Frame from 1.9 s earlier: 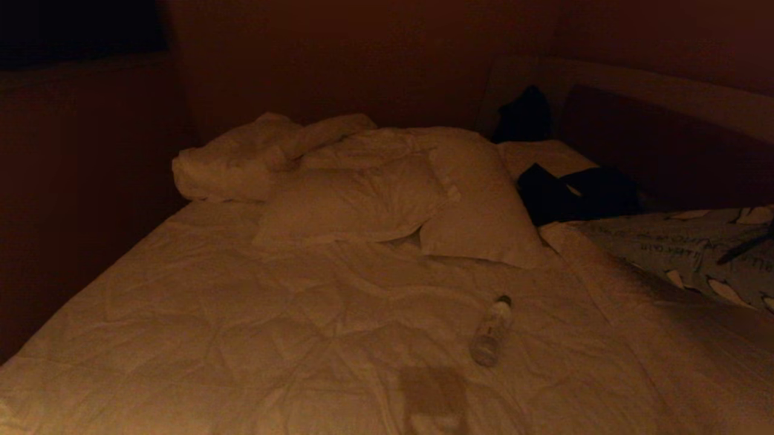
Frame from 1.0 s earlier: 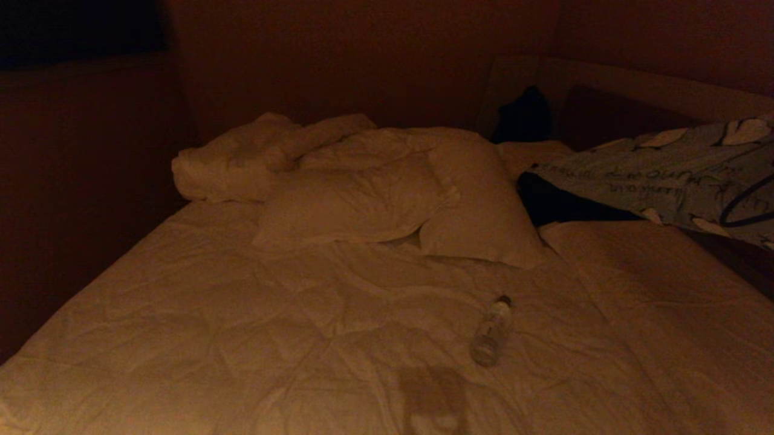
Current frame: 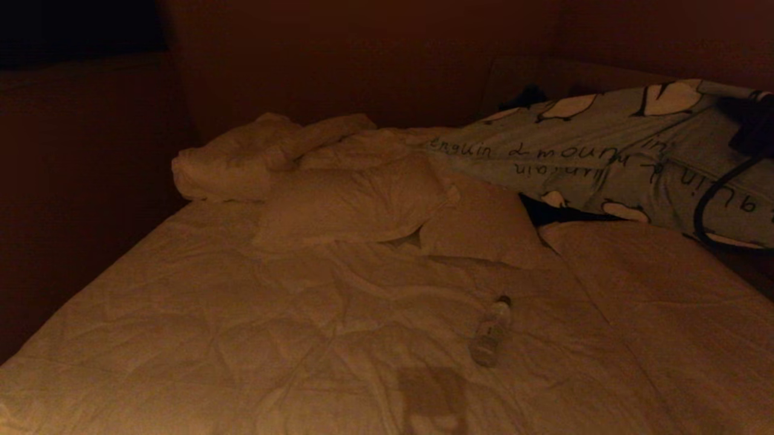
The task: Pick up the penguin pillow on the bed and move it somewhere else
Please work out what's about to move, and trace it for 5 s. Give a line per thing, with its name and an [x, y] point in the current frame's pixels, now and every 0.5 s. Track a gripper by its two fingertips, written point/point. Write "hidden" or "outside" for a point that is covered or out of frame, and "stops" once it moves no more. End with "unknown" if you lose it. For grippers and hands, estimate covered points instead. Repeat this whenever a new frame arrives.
penguin print pillow: [635, 160] [635, 160] [629, 163] [615, 168] [604, 172] [608, 172] [624, 181] [673, 211] [703, 231] [714, 239] hidden
robot's right gripper: [682, 112]/[685, 112] [684, 110]/[686, 111] [672, 116]/[675, 116] [665, 119]/[667, 120] [620, 126]/[622, 126] [635, 120]/[636, 120] [676, 123]/[679, 123] [773, 172]/outside outside outside outside

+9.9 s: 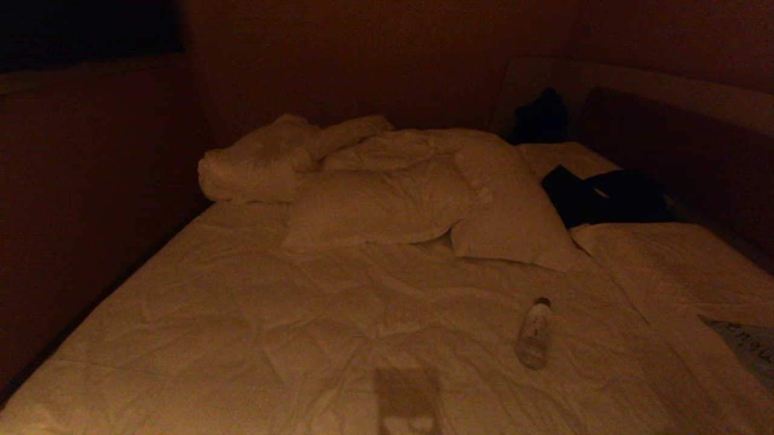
penguin print pillow: [752, 346] [751, 341] [750, 352] [748, 349] [746, 349] [739, 312] [736, 233] [723, 200] [728, 195] [753, 221] hidden

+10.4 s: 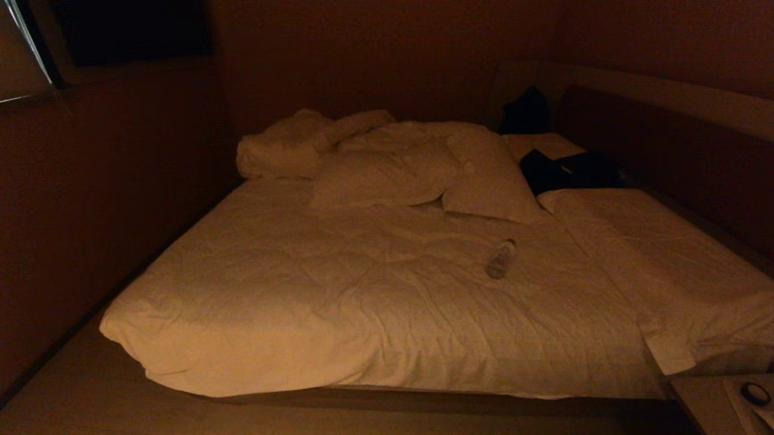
robot's right gripper: outside outside outside outside outside outside outside [752, 336]/[753, 336] [682, 281]/[682, 281] [632, 238]/[632, 238] [597, 226]/[598, 226]

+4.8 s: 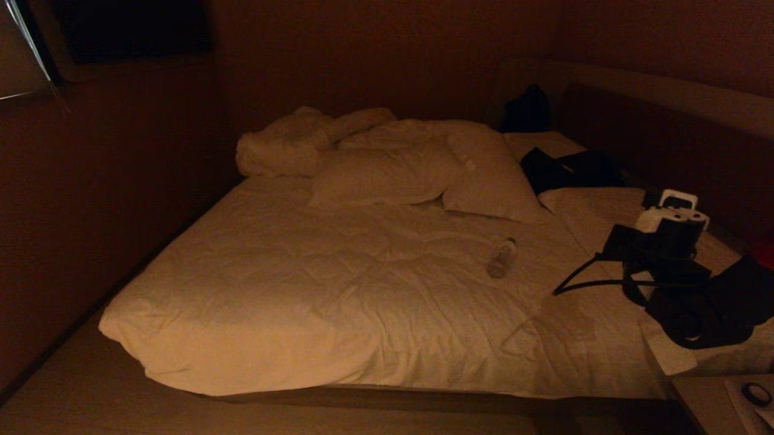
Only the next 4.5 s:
robot's right gripper: [610, 230]/[610, 230] [595, 213]/[595, 213] [629, 202]/[630, 202] [709, 247]/[709, 247] outside outside outside outside outside outside

